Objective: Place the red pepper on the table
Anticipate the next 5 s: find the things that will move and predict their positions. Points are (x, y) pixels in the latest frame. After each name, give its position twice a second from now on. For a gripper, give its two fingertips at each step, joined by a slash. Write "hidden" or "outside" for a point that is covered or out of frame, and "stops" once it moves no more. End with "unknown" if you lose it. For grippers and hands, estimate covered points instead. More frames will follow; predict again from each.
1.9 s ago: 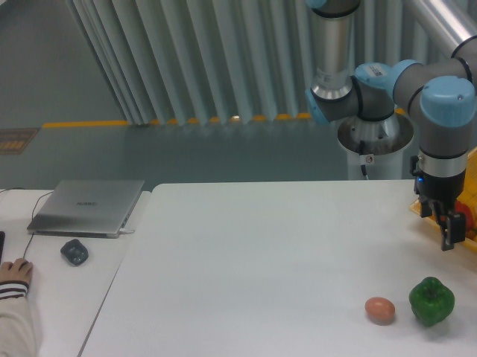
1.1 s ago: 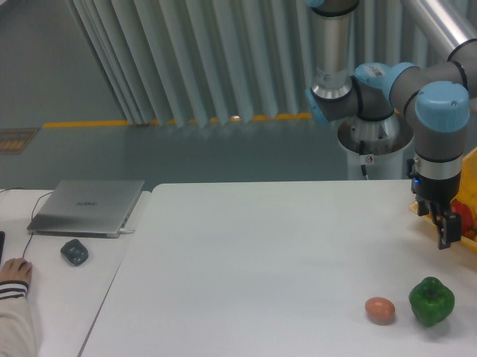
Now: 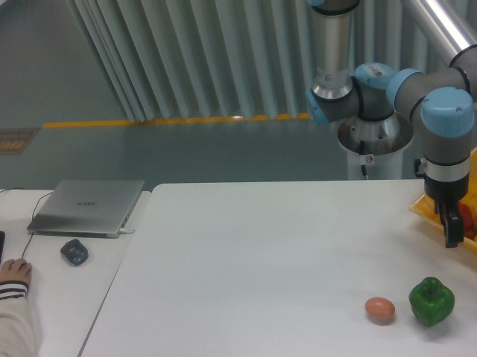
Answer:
red pepper: (456, 217) (456, 217) (456, 217) (456, 217) (456, 217) (456, 218) (455, 218) (455, 216) (463, 220) stops
gripper: (451, 244)/(439, 213) (463, 237)/(467, 204) (462, 230)/(476, 199) (470, 220)/outside (463, 220)/outside (457, 221)/outside (450, 225)/(470, 199) (457, 224)/(476, 197) (452, 224)/(471, 198) (452, 223)/(469, 199) (462, 221)/outside

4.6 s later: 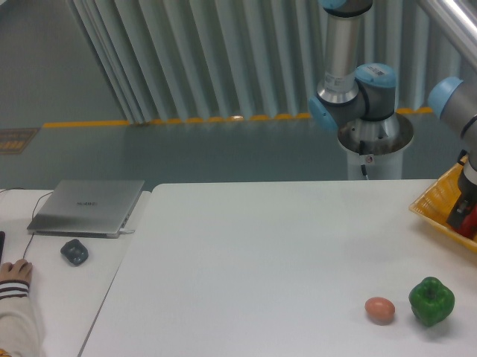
gripper: (453, 223)/(470, 199) (462, 221)/(476, 199) (458, 223)/outside (456, 224)/(475, 197) (461, 220)/(473, 202) (463, 213)/(475, 195) (459, 213)/(475, 185) (464, 214)/outside (462, 226)/(474, 196) (462, 228)/(474, 198) (467, 229)/outside

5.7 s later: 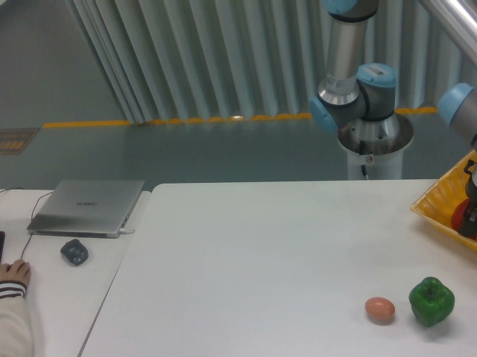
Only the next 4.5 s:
red pepper: (466, 218) (466, 214) (467, 209) (465, 200) (447, 197) (411, 211) (392, 228) (378, 244) (371, 251) (370, 260)
gripper: (464, 229)/(476, 199) (465, 226)/(473, 206) (469, 224)/(476, 205) (465, 210)/(473, 191) (454, 202)/(459, 182) (413, 220)/(411, 199) (383, 245)/(375, 225) (386, 254)/(377, 234) (376, 263)/(369, 242) (379, 268)/(367, 235)

